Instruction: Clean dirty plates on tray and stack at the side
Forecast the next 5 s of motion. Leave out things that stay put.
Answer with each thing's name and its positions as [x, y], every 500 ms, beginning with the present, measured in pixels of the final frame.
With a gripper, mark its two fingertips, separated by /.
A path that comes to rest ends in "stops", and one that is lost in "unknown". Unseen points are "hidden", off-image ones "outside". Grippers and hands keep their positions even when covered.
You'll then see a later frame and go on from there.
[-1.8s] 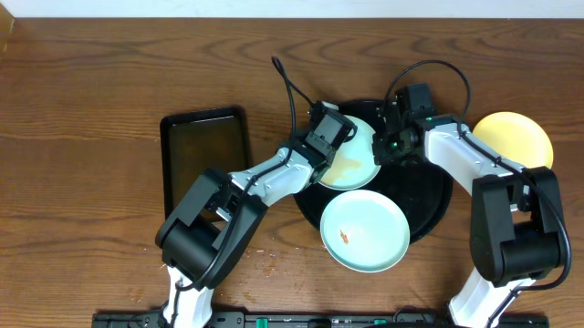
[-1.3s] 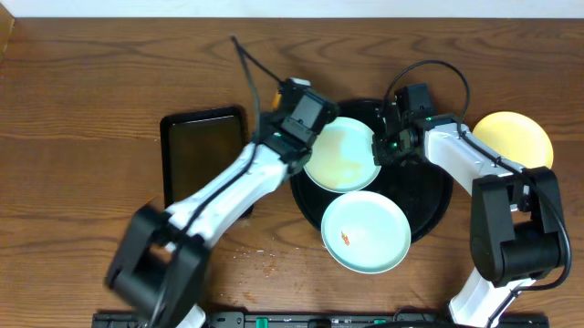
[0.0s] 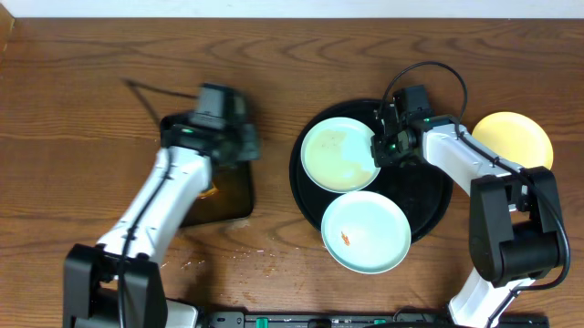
pale green plate with yellow smear: [340, 155] [342, 155] [344, 156] [348, 158] [349, 159] [349, 159] [349, 158] [349, 157] [333, 155] [291, 149] [217, 153]
pale green plate with orange spot: [366, 231] [366, 231] [370, 234] [374, 236] stops
robot's left gripper: [258, 133]/[275, 132] [319, 150]/[325, 150] [324, 153]/[335, 153] [314, 150]/[330, 150] [324, 157]/[326, 157] [325, 155]/[326, 155] [326, 152]/[328, 152] [325, 152]/[326, 152] [297, 153]/[316, 152] [183, 141]/[204, 132] [150, 161]/[172, 148]
robot's right gripper: [378, 157]/[379, 157] [378, 158]/[379, 157] [382, 158]/[382, 158] [387, 159]/[387, 159] [386, 159]/[386, 159] [385, 161]/[385, 161] [375, 160]/[378, 160] [375, 155]/[376, 155] [362, 160]/[363, 160] [310, 127]/[311, 127] [237, 138]/[238, 136]

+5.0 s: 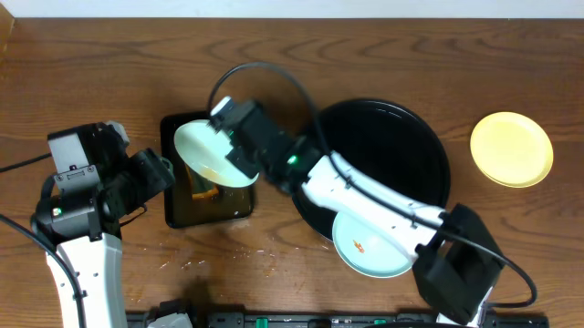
pale green plate with yellow smear: [217, 153] [213, 132] [214, 128] [214, 128] [245, 134] [402, 91] [527, 133] [514, 144] stops
pale green plate with orange spot: [378, 236] [378, 236] [378, 236] [378, 236] [378, 236] [378, 236] [378, 236] [378, 236] [378, 236] [378, 236] [364, 197]
robot's left gripper: [150, 161]/[172, 148] [145, 163]/[168, 150] [145, 163]/[168, 150] [145, 164]/[168, 151] [145, 163]/[168, 150] [144, 162]/[167, 149] [144, 161]/[167, 148] [154, 158]/[177, 147] [228, 150]/[255, 150] [242, 153]/[267, 154] [242, 153]/[267, 154]
robot's right gripper: [237, 138]/[238, 136] [236, 124]/[237, 122] [238, 120]/[240, 119] [238, 120]/[239, 119] [272, 122]/[274, 121] [448, 96]/[450, 97] [555, 152]/[555, 153] [541, 140]/[551, 162] [445, 141]/[463, 150] [399, 226]/[420, 227] [400, 206]/[400, 206]

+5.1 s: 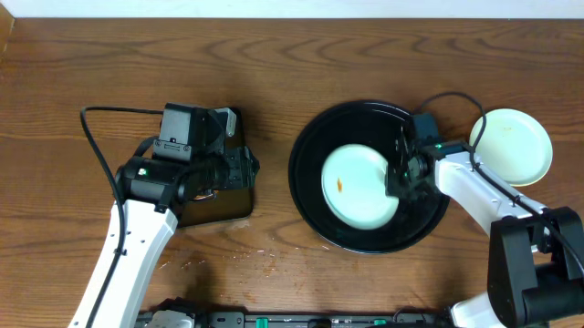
pale green plate with orange spot: [360, 187] [358, 190] [357, 193] [355, 190] [349, 183] stops
green and orange sponge: [201, 176] [201, 176] [201, 176] [201, 176] [201, 176] [204, 179] [206, 180] [206, 180] [206, 180] [207, 182] [235, 169]
robot's left gripper: [242, 153]/[267, 154] [236, 154]/[262, 154] [215, 152]/[244, 148] [200, 156]/[229, 149] [193, 165]/[218, 157] [206, 166]/[209, 165] [195, 158]/[216, 152] [210, 162]/[213, 162] [198, 168]/[220, 162] [214, 170]/[216, 169] [212, 163]/[214, 162]
robot's right gripper: [397, 189]/[397, 189] [392, 169]/[401, 168] [393, 188]/[400, 188] [386, 178]/[389, 177] stops

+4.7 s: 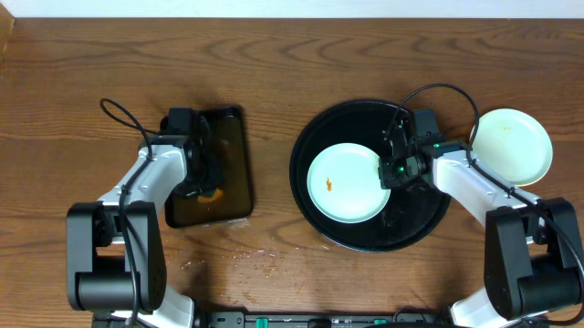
pale green plate with orange spot: [349, 183] [348, 179] stops
green and orange sponge: [207, 183] [254, 160] [311, 144] [344, 169] hidden hidden [225, 137] [213, 160] [201, 183] stops
robot's left gripper: [214, 174]/[215, 174] [225, 148]/[228, 148] [326, 142]/[328, 143] [359, 167]/[361, 167] [335, 152]/[337, 152] [315, 133]/[317, 134] [251, 128]/[253, 128] [201, 162]/[212, 160] [271, 141]/[290, 140] [316, 162]/[325, 163] [322, 162]/[323, 162]

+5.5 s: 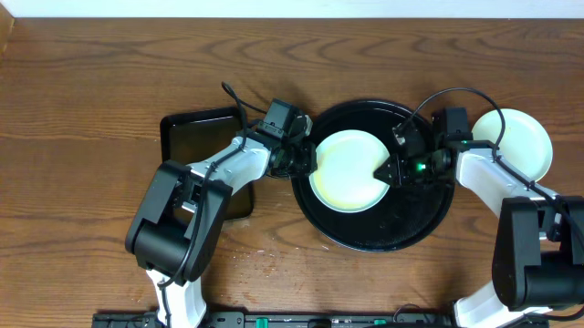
pale green plate with orange spot: [350, 171] [345, 171] [291, 153] [238, 134] [210, 127] [203, 126] [203, 125] [207, 127] [227, 139] [297, 119] [431, 110]
robot's left gripper: [326, 160]/[328, 160] [319, 163]/[332, 162] [230, 138]/[252, 132] [167, 158]/[190, 148] [165, 165]/[189, 155] [165, 165]/[189, 155] [165, 165]/[189, 155] [165, 165]/[189, 155] [165, 164]/[189, 155] [167, 156]/[191, 148] [210, 147]/[235, 146]
robot's right gripper: [375, 175]/[380, 175] [370, 172]/[372, 172] [355, 150]/[357, 150] [273, 122]/[275, 121] [236, 120]/[238, 118] [233, 121]/[235, 118] [234, 121]/[236, 118] [234, 121]/[236, 118] [240, 128]/[242, 125] [310, 124]/[313, 124] [462, 117]/[463, 119]

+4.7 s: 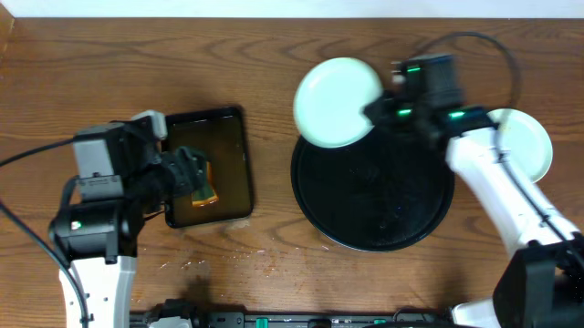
pale green plate with orange spot: [339, 102] [492, 116] [503, 141] [506, 146] stops
robot's left gripper: [185, 148]/[210, 143] [215, 147]/[239, 145] [215, 147]/[239, 145] [214, 148]/[238, 146] [178, 162]/[206, 157] [168, 164]/[210, 155] stops
robot's right gripper: [367, 110]/[369, 112] [516, 137]/[517, 140] [527, 152]/[535, 175] [480, 107]/[497, 119] [385, 141]/[407, 137] [365, 149]/[408, 137] [369, 151]/[413, 139] [409, 188]/[460, 175] [405, 196]/[453, 185] stops

